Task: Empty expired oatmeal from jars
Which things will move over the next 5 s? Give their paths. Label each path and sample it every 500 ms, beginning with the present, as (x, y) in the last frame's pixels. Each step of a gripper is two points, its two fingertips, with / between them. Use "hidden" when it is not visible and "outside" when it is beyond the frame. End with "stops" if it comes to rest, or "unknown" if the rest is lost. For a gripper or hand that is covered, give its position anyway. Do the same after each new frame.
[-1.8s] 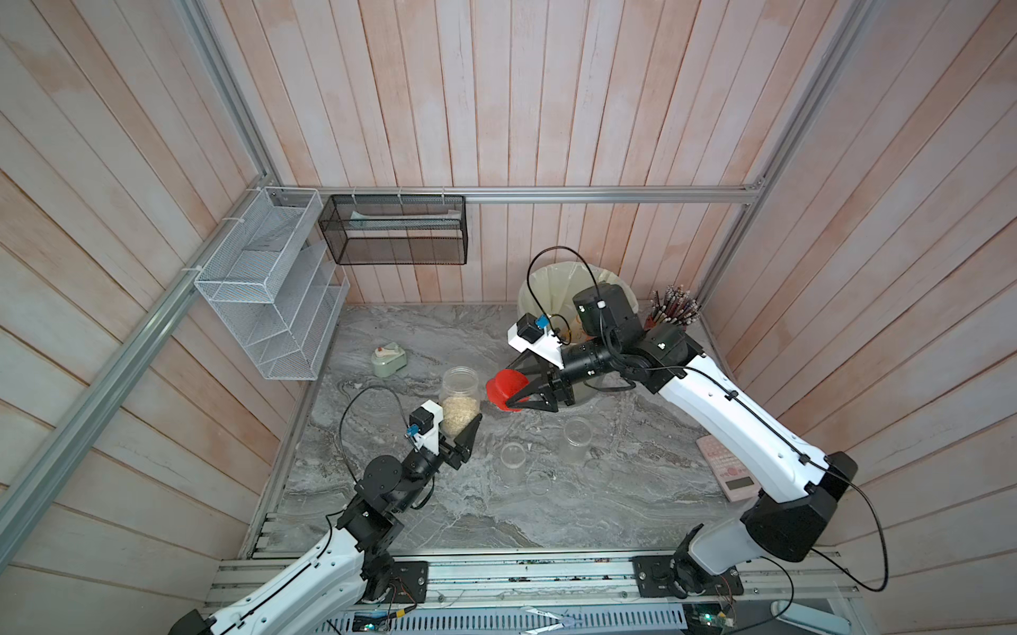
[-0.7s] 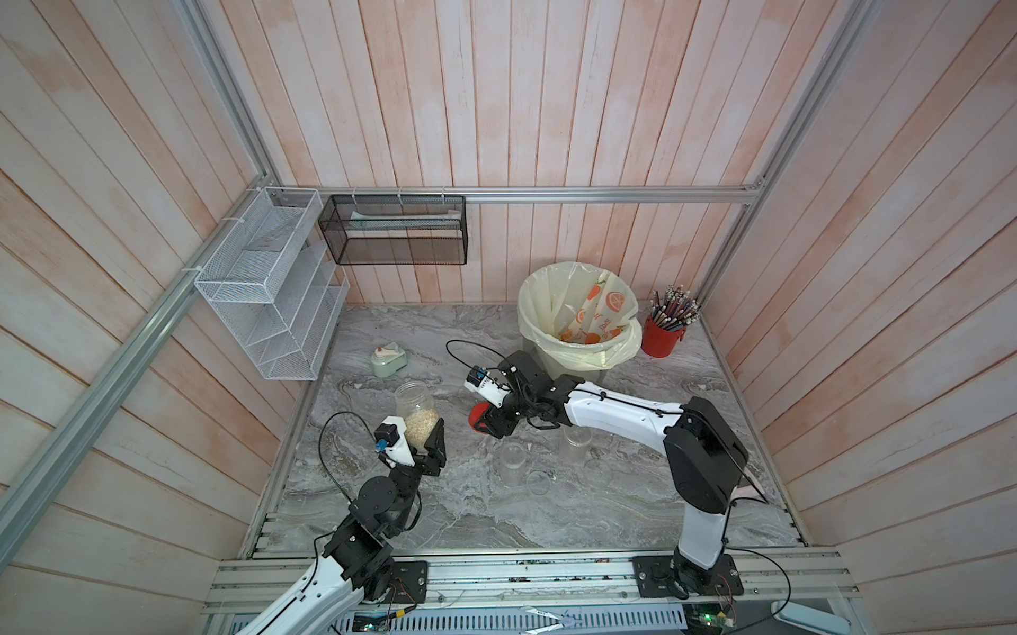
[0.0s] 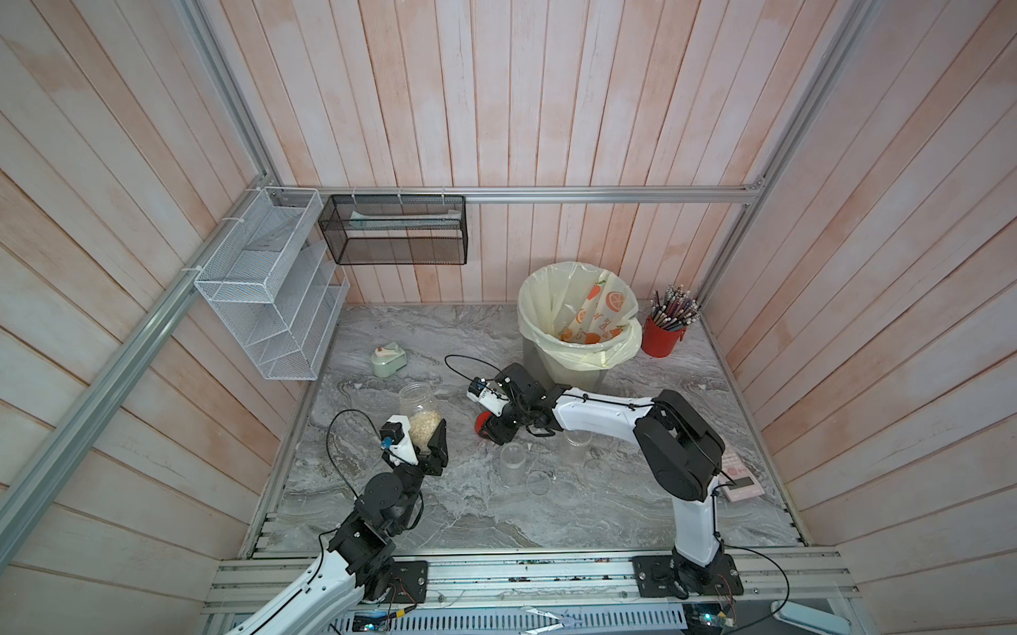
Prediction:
clear oatmeal jar: (421, 418) (421, 416) (426, 409) (447, 381) (472, 354) (504, 330) (535, 318) (555, 307) (565, 301) (571, 297) (573, 293)
robot's left gripper: (415, 420)/(443, 421) (415, 419)/(443, 421) (420, 415)/(448, 418) (438, 383)/(467, 390) (462, 358)/(491, 369) (491, 335)/(519, 350) (523, 314)/(549, 334) (540, 303)/(564, 326) (551, 295)/(573, 319) stops
robot's right gripper: (480, 434)/(492, 415) (480, 438)/(496, 414) (484, 419)/(502, 393) (487, 390)/(507, 364) (522, 371)/(543, 346) (562, 349)/(586, 326) (570, 336)/(596, 312) (565, 312)/(589, 296) (561, 296)/(581, 286) (560, 287)/(576, 279) (559, 285)/(569, 279)

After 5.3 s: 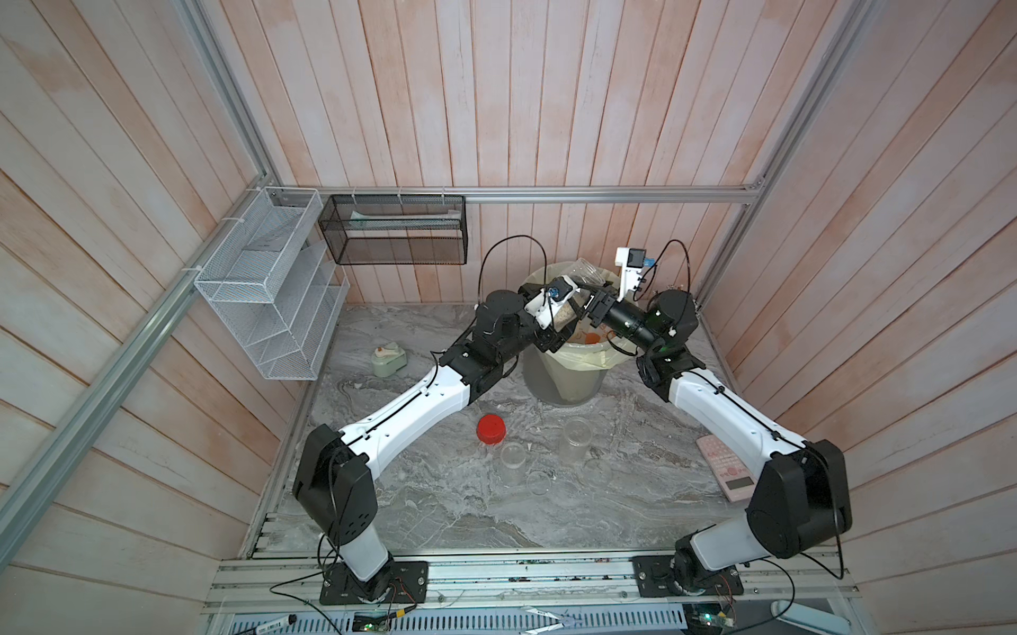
robot's left gripper: (553, 288)/(580, 317) (535, 292)/(573, 321) (524, 319)/(562, 328) (526, 322)/(556, 313) (534, 328)/(552, 305) (549, 332)/(556, 301) (549, 328)/(548, 293) (554, 320)/(550, 285) (554, 307)/(548, 273) stops
robot's right gripper: (560, 282)/(570, 278) (571, 264)/(582, 267) (570, 262)/(581, 267) (569, 260)/(580, 267) (564, 268)/(574, 277) stops

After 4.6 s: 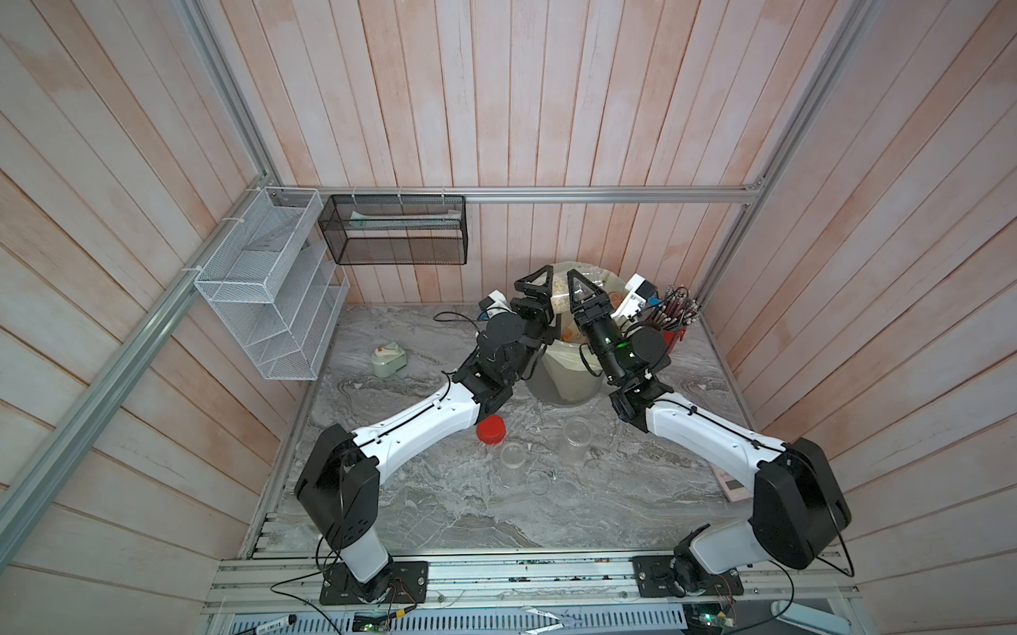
clear oatmeal jar: (569, 292) (569, 288) (569, 284) (567, 277) (562, 270) (561, 268) (562, 276) (564, 285) stops
robot's left gripper: (558, 301)/(551, 267) (557, 299)/(552, 272) (556, 290)/(550, 265) (555, 282)/(549, 257) (554, 276)/(549, 252) (547, 272)/(545, 248) (546, 278)/(548, 255) (543, 287)/(553, 267) (542, 288)/(559, 270) (555, 268)/(580, 257) (547, 268)/(577, 264)
robot's right gripper: (570, 272)/(574, 283) (569, 273)/(572, 284) (567, 265)/(571, 278) (560, 269)/(564, 286) (570, 272)/(572, 289) (582, 287)/(586, 305) (590, 285)/(605, 297) (597, 297)/(616, 304) (611, 293)/(630, 302) (637, 295)/(657, 305) (646, 302)/(666, 311)

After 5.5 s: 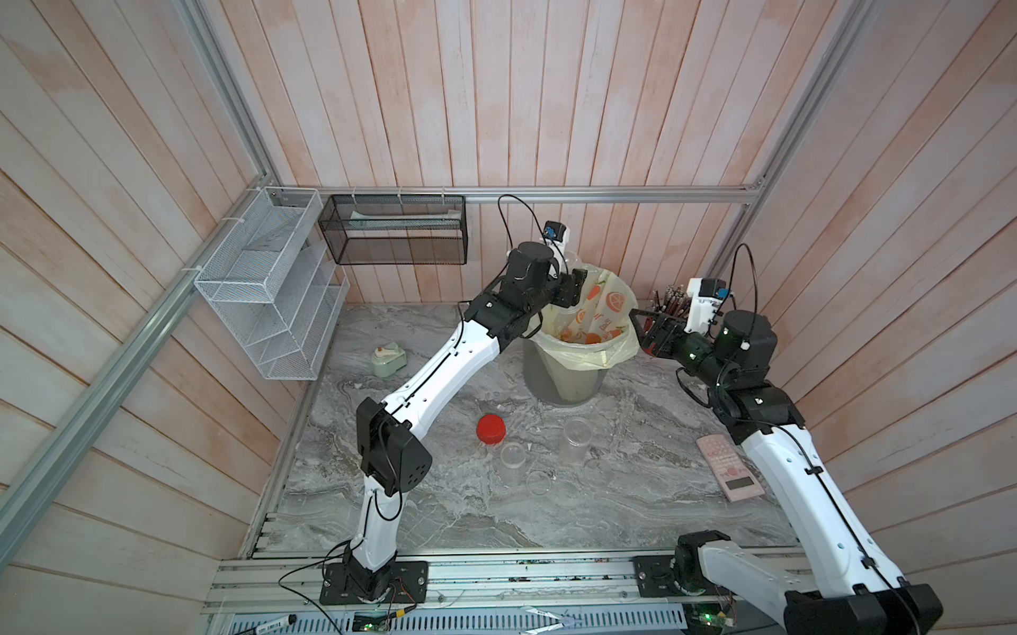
clear oatmeal jar: (569, 283) (569, 293) (569, 281) (565, 277) (566, 276) (566, 281) (563, 286) (555, 292) (549, 306) (539, 320) (528, 330)
robot's left gripper: (554, 265)/(585, 272) (558, 274)/(587, 287) (542, 271)/(574, 279) (554, 268)/(585, 274) (556, 268)/(586, 270) (546, 277)/(572, 268) (545, 281)/(560, 264) (541, 291)/(547, 270) (541, 303)/(543, 281) (536, 317)/(535, 296) (528, 328)/(525, 307)
robot's right gripper: (632, 312)/(654, 317) (626, 318)/(647, 322) (623, 318)/(642, 322) (618, 318)/(636, 321) (614, 318)/(632, 321) (620, 313)/(635, 321) (614, 304)/(622, 314) (579, 305)/(585, 319) (569, 296)/(572, 310) (551, 301)/(553, 314) (539, 307)/(541, 318)

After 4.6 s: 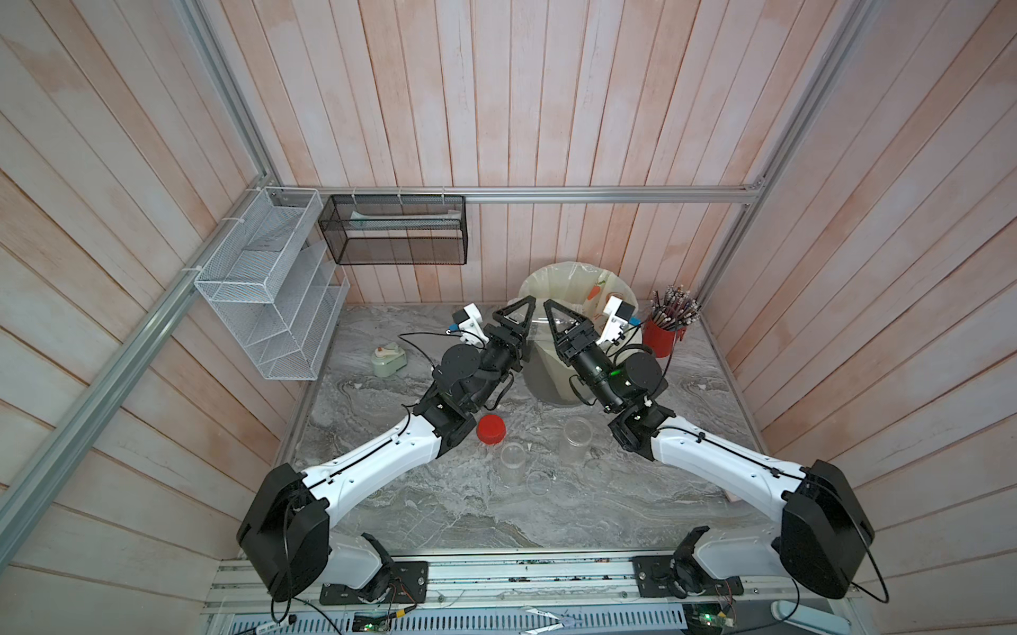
clear oatmeal jar: (537, 322) (526, 332) (512, 336) (497, 340) (484, 360) (473, 380) (471, 393) stops
robot's left gripper: (535, 320)/(534, 299) (527, 329)/(524, 308) (522, 342)/(517, 316) (475, 371)/(476, 347) (420, 405)/(435, 381) (396, 423)/(418, 398) (393, 428)/(417, 403) (380, 430)/(411, 405) (359, 430)/(399, 406) (342, 422)/(385, 401) (340, 414)/(381, 396)
robot's right gripper: (547, 302)/(549, 315) (537, 308)/(539, 318) (524, 315)/(530, 323) (500, 319)/(517, 323) (467, 348)/(493, 345) (455, 385)/(480, 372) (454, 393)/(477, 379) (453, 396)/(476, 380) (452, 399)/(483, 378) (480, 370)/(518, 351) (595, 359)/(639, 355)

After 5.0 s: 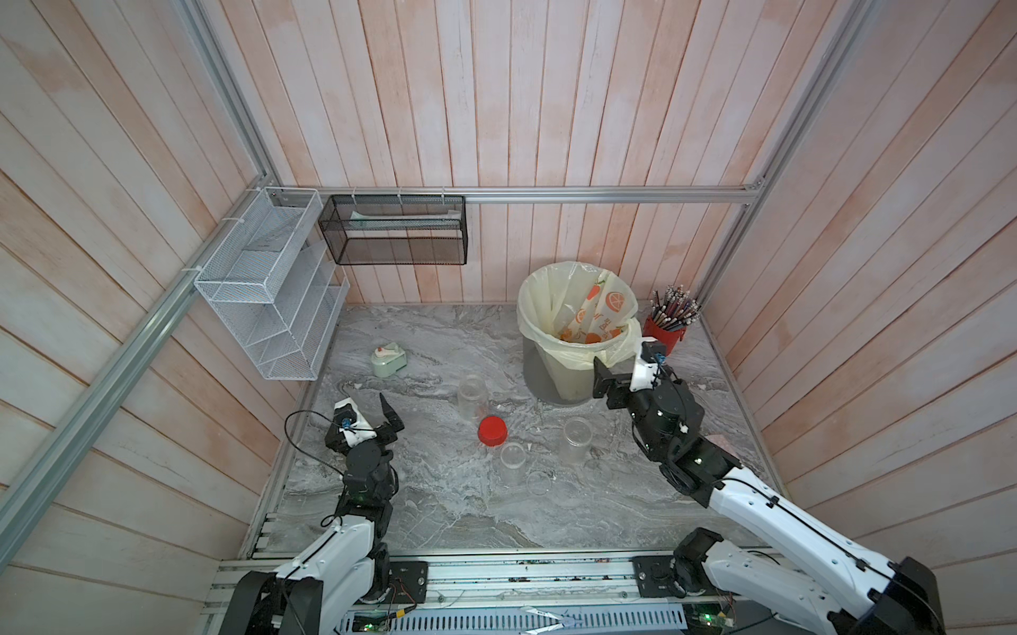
robot's left gripper: (340, 414)/(381, 396) (350, 408)/(391, 395) (361, 399)/(402, 392) (372, 392)/(413, 391) (370, 381)/(409, 378) (371, 383)/(410, 380) (371, 384)/(410, 381) (371, 384)/(410, 381) (371, 384)/(410, 381) (371, 400)/(411, 398) (373, 378)/(412, 376)
robot's right gripper: (595, 359)/(639, 355) (664, 384)/(709, 396) (671, 388)/(714, 400) (655, 389)/(696, 395) (651, 381)/(690, 386) (650, 382)/(690, 387) (650, 382)/(690, 387) (650, 382)/(690, 387) (650, 382)/(689, 387) (650, 398)/(690, 402) (648, 378)/(688, 380)

